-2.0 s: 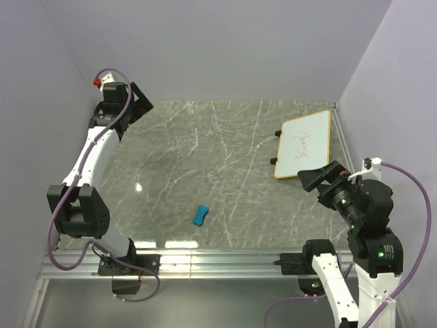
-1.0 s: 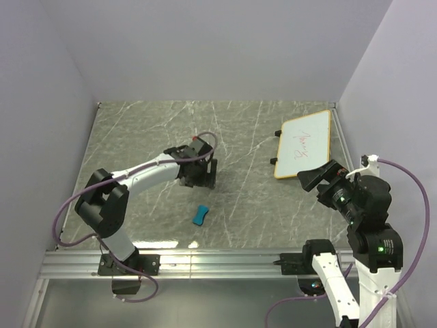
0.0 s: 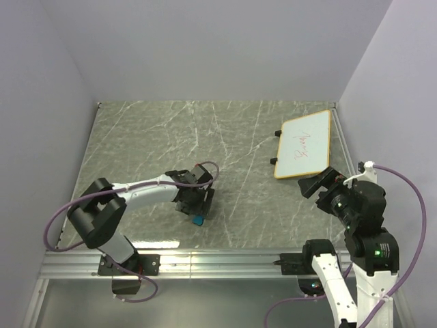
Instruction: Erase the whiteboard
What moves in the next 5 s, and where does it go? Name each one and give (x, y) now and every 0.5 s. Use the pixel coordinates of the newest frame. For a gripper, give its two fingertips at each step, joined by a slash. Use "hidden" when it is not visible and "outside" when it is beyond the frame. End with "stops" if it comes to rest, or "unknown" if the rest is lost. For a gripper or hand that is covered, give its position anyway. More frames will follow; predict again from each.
blue eraser: (200, 215) (201, 211) (216, 188) (218, 164) (221, 162) (217, 165) (216, 165) (211, 168) (215, 159) (236, 153) (228, 148)
yellow-framed whiteboard: (302, 145) (302, 145) (302, 145) (302, 145) (302, 145) (301, 140) (300, 135) (265, 140) (240, 156) (238, 158) (239, 161)
robot's left gripper: (189, 213)/(206, 216) (196, 209)/(205, 211) (208, 193)/(216, 195) (214, 155)/(222, 157) (219, 160)/(227, 161) (215, 162)/(223, 163) (213, 162)/(221, 163) (208, 165)/(216, 166) (212, 156)/(220, 156) (235, 148)/(242, 148) (227, 145)/(233, 144)
robot's right gripper: (301, 179)/(319, 192) (303, 184)/(323, 196) (305, 139)/(324, 155) (327, 126)/(340, 142) (320, 134)/(333, 149) (319, 140)/(320, 142) (314, 134)/(314, 134) (276, 138)/(276, 138) (250, 152)/(250, 152) (252, 152)/(252, 152) (253, 156)/(253, 156)

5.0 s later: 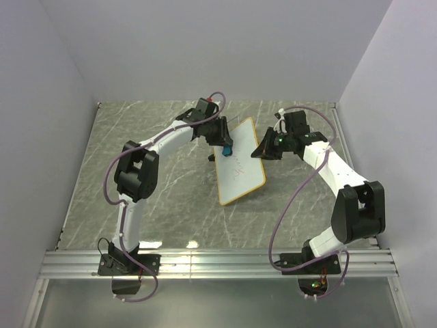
blue eraser: (227, 148) (226, 148) (243, 147) (228, 155) (219, 158) (227, 162) (240, 168) (221, 173) (210, 165) (192, 147) (188, 154)
yellow-framed whiteboard: (239, 161) (238, 161) (238, 160) (238, 160) (238, 160) (238, 158) (236, 157) (235, 156) (237, 149) (241, 130) (236, 126)
robot's left gripper: (226, 145)/(232, 144) (225, 146)/(231, 145) (246, 142)/(252, 141) (225, 153)/(231, 152) (219, 156)/(225, 154) (226, 159)/(231, 157) (241, 164)/(247, 163) (218, 173)/(224, 171) (209, 147)/(216, 146) (190, 145)/(196, 143) (185, 150)/(192, 149)
robot's right gripper: (253, 156)/(253, 156) (252, 156)/(252, 156) (252, 155)/(252, 155) (252, 155)/(252, 155) (252, 154)/(252, 154) (251, 153)/(251, 153) (250, 153)/(250, 153) (250, 153)/(250, 153) (250, 147)/(250, 147) (255, 123)/(255, 123) (250, 121)/(250, 121)

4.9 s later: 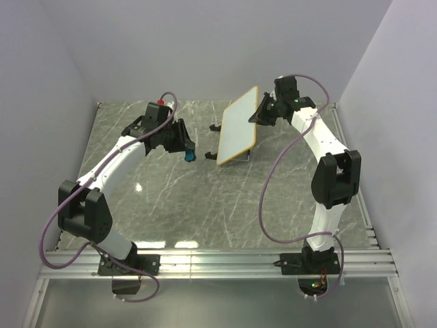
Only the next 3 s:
blue eraser: (190, 153) (176, 161) (176, 160) (173, 162) (169, 170) (165, 173) (165, 173)
yellow-framed whiteboard: (237, 126) (233, 125) (229, 122) (231, 129) (231, 135) stops
robot's left gripper: (187, 149)/(194, 147) (172, 158)/(179, 156) (174, 157)/(180, 154) (170, 158)/(177, 155) (167, 168)/(173, 165) (159, 172)/(168, 170) (150, 164)/(170, 157)
robot's right gripper: (250, 121)/(250, 121) (246, 119)/(246, 119) (243, 118)/(243, 118) (244, 123)/(244, 123) (239, 122)/(250, 130) (265, 118)/(282, 128) (278, 138)/(297, 147)

